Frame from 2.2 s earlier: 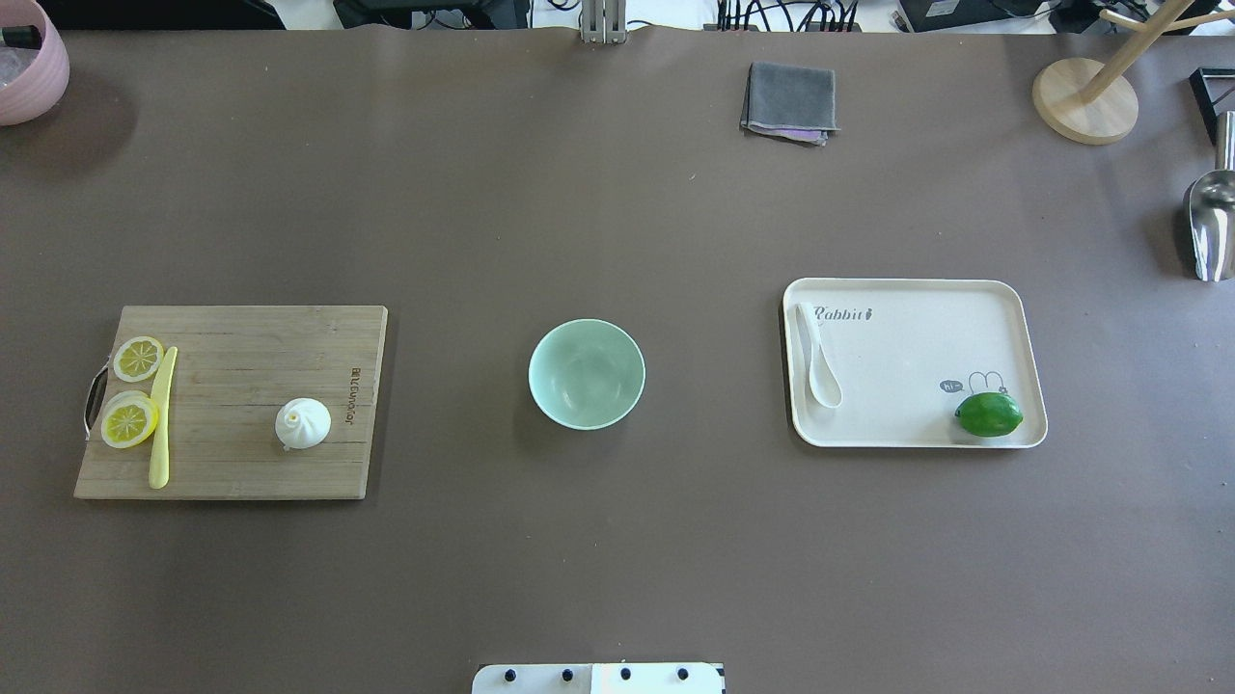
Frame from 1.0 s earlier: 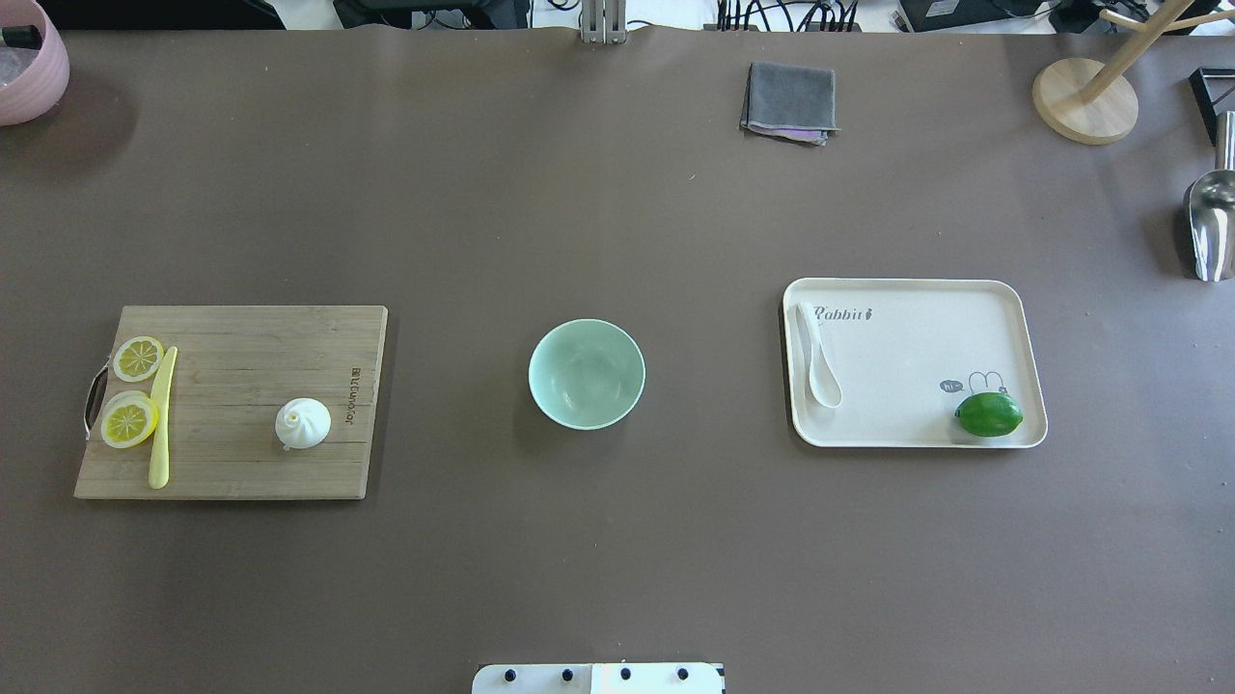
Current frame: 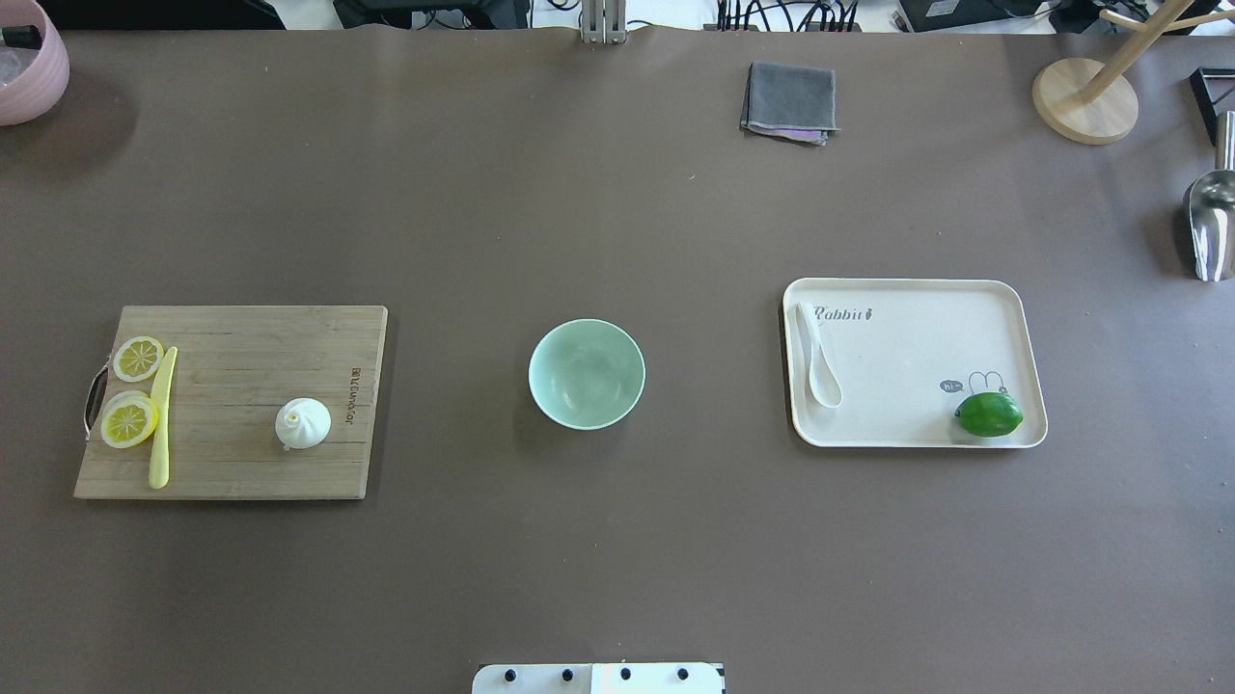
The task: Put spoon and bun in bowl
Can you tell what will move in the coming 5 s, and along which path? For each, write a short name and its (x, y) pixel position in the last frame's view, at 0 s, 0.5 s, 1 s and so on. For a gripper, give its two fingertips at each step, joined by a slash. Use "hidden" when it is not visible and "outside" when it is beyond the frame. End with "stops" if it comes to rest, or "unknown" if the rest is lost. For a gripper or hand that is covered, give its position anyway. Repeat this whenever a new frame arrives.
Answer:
robot's left gripper: outside outside outside outside outside outside/(6, 180) (33, 192)/(99, 199) (91, 205)/(157, 216) (107, 208)/(171, 220) stops
robot's right gripper: outside outside outside outside outside (1161, 244)/(1226, 233) (1010, 247)/(1078, 244) (891, 283)/(958, 282) (824, 311)/(886, 307) (808, 318)/(849, 316) (802, 332)/(840, 329)

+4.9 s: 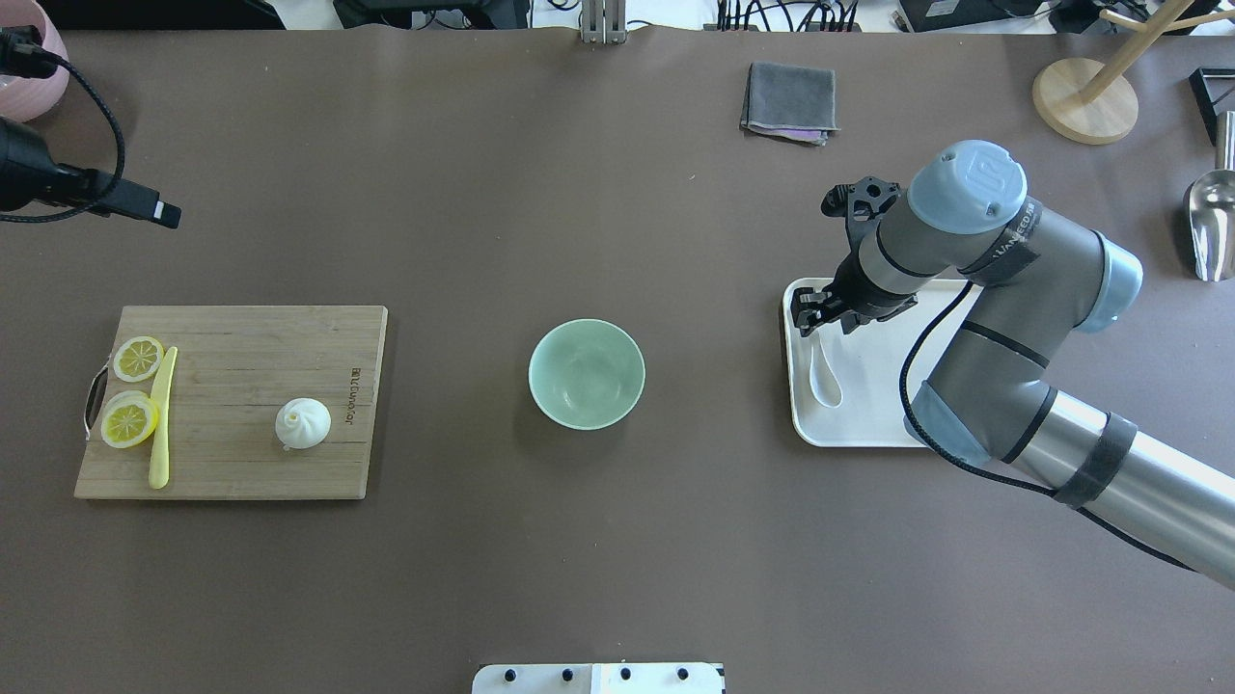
white ceramic spoon: (820, 360) (820, 360) (816, 357) (794, 337) (768, 319) (731, 308) (696, 308) (674, 320) (657, 329) (639, 340) (621, 352)
white steamed bun: (303, 422) (303, 422) (303, 422) (303, 422) (303, 422) (303, 422) (303, 422) (303, 422) (303, 422) (298, 407) (291, 384)
robot's left gripper: (111, 207)/(174, 219) (118, 202)/(181, 214) (118, 201)/(182, 213) (153, 212)/(216, 224) (224, 267)/(286, 282) (255, 330)/(316, 352) (252, 378)/(309, 403) (265, 395)/(316, 419) (298, 409)/(303, 412) (293, 397)/(297, 399) (283, 361)/(286, 362)
robot's right gripper: (803, 329)/(841, 327) (801, 338)/(834, 335) (800, 334)/(812, 333) (786, 305)/(798, 305) (757, 288)/(770, 290) (723, 273)/(735, 275) (688, 271)/(700, 273) (665, 285)/(677, 287) (643, 294)/(656, 296) (624, 299)/(637, 301) (601, 322)/(614, 323)

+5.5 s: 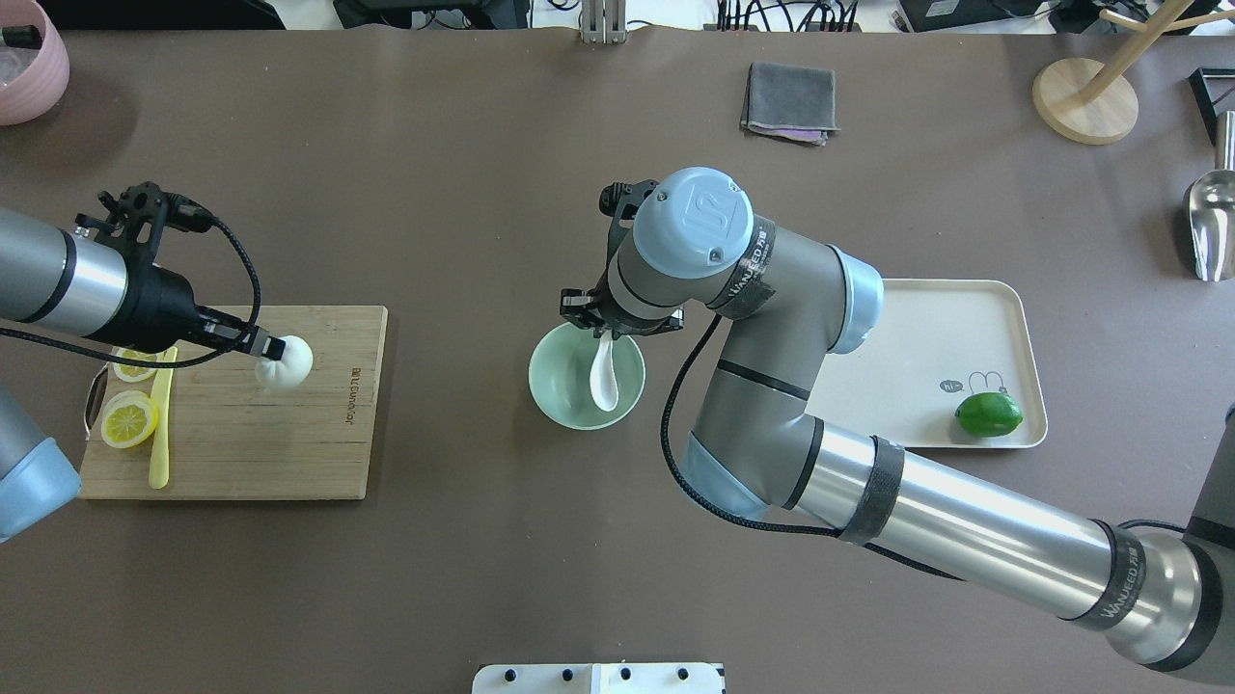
white steamed bun: (284, 362) (300, 349) (389, 345) (490, 343) (571, 341) (580, 351) (569, 376) (562, 391) stops
robot's left gripper: (278, 348)/(281, 349) (291, 339)/(294, 340) (361, 301)/(365, 302) (495, 302)/(499, 302) (565, 329)/(569, 329) (575, 327)/(593, 328) (531, 314)/(598, 317) (359, 189)/(434, 204) (68, 89)/(154, 116) outside outside
robot's right gripper: (597, 330)/(610, 331) (571, 329)/(621, 335) (583, 280)/(656, 294) (692, 251)/(765, 255) (785, 245)/(855, 238) (818, 240)/(887, 232) (863, 218)/(934, 214) (1019, 211)/(1092, 202) (1180, 233)/outside outside outside

